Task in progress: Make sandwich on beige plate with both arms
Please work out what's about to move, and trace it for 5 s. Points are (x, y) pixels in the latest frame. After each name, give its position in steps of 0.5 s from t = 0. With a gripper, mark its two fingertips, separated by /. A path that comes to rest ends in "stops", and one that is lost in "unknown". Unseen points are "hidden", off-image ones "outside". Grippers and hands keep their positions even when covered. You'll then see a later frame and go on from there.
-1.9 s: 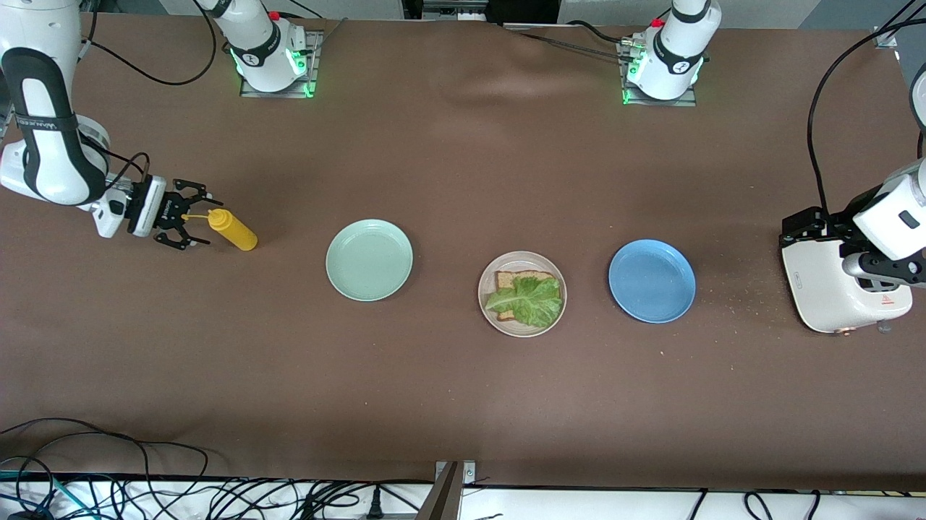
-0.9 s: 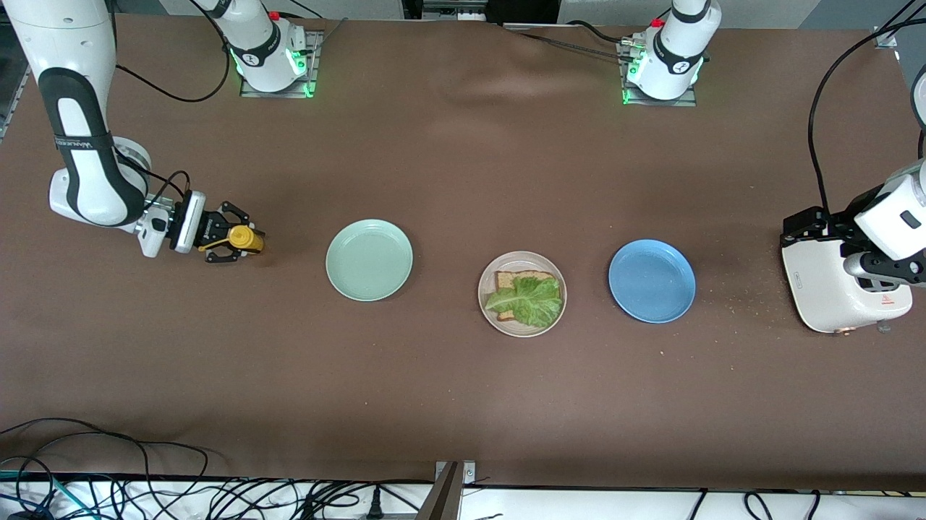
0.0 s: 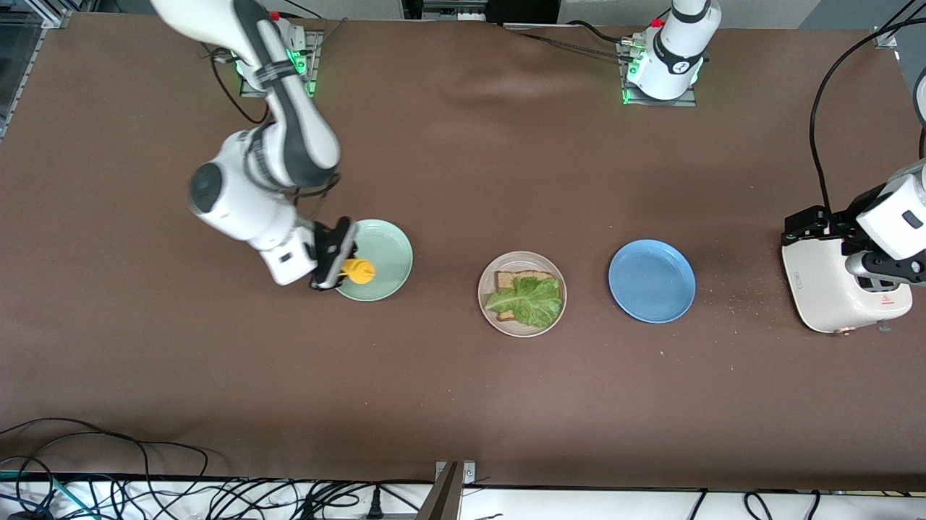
yellow mustard bottle: (356, 270) (417, 256) (430, 252) (445, 246) (449, 250) (451, 255) (449, 257) (432, 255) (367, 255) (286, 276) (238, 279)
robot's right gripper: (355, 277)/(357, 271) (410, 262)/(413, 257) (428, 264)/(431, 260) (435, 257)/(437, 253) (446, 258)/(448, 255) (440, 269)/(441, 266) (439, 271)/(441, 268) (431, 265)/(434, 261) (358, 263)/(363, 259) (271, 272)/(277, 266) (239, 272)/(243, 266)

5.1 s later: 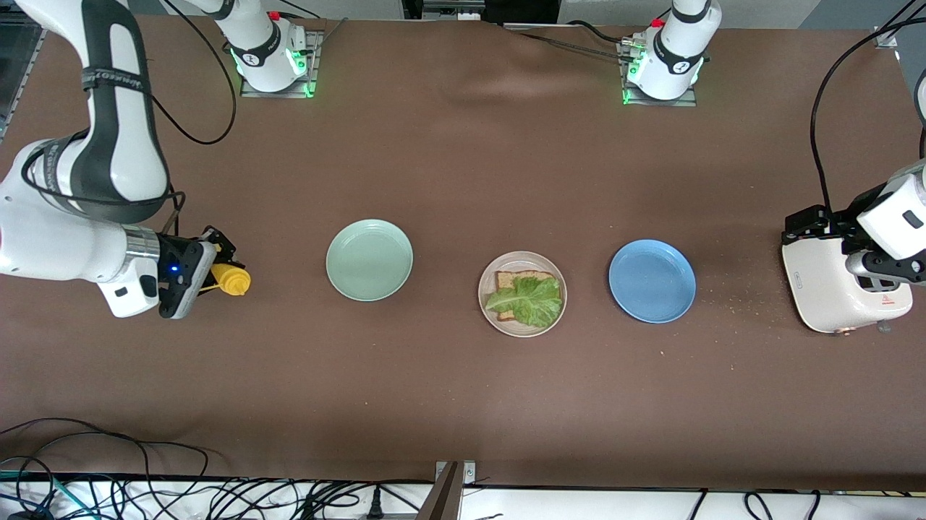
yellow mustard bottle: (229, 279) (217, 266) (213, 247) (220, 237) (223, 233) stops
slice of bread: hidden hidden hidden (887, 253) (887, 249) (888, 246) (890, 247) (893, 248) (896, 250) (812, 273) (671, 290)
robot's left gripper: (785, 239)/(841, 248) (786, 238)/(841, 247) (789, 238)/(845, 247) (825, 241)/(880, 244) (872, 251)/outside (887, 252)/outside (887, 245)/outside (911, 245)/(918, 245) outside (846, 266)/(850, 266) (690, 287)/(691, 288)
robot's right gripper: (237, 272)/(240, 265) (231, 262)/(232, 256) (228, 245)/(228, 239) (237, 237)/(238, 231) (239, 235)/(239, 229) (241, 235)/(241, 229) (237, 245)/(238, 224) (214, 256)/(218, 223) (174, 264)/(176, 229) (116, 267)/(122, 229) (80, 234)/(108, 205)

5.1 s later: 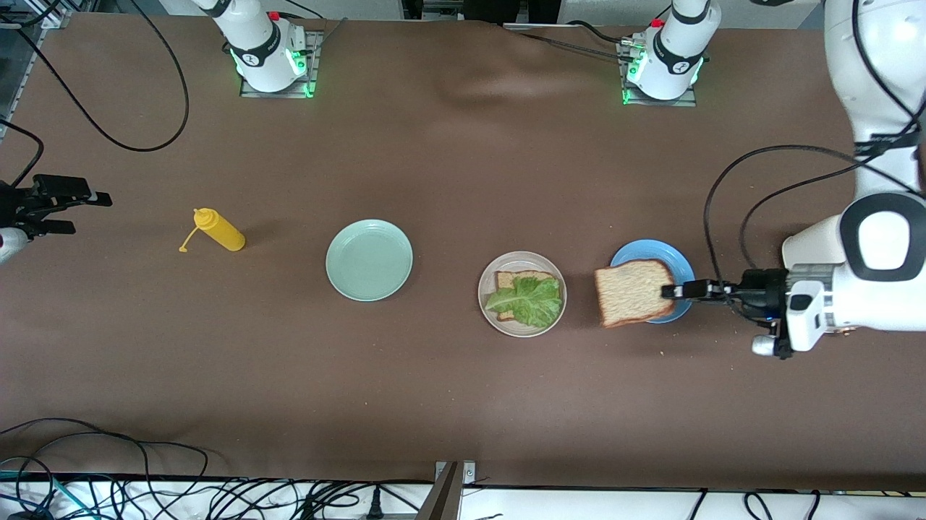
slice of bread: (635, 293) (584, 296) (552, 291) (528, 287) stops
robot's left gripper: (664, 291)/(666, 291) (618, 301)/(618, 302) (570, 296)/(571, 297) (551, 288)/(553, 288) (545, 287)/(547, 288) (553, 286)/(559, 291) (574, 291)/(589, 303) (640, 300)/(666, 309) (719, 290)/(761, 294) (772, 279)/(821, 280) (806, 271)/(858, 269)
robot's right gripper: (77, 226)/(110, 201) (91, 211)/(142, 203) (91, 202)/(146, 197) stops

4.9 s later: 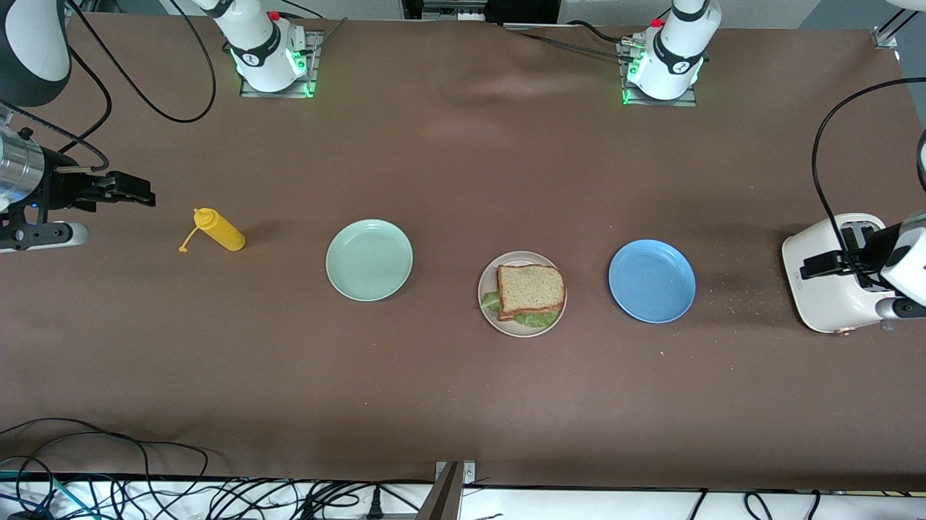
robot's left gripper: (803, 274)/(854, 271) (816, 266)/(871, 264) (848, 249)/(905, 249) (847, 215)/(905, 216) (816, 203)/(876, 208) (819, 202)/(881, 207) (812, 202)/(875, 208) (819, 202)/(884, 208) stops

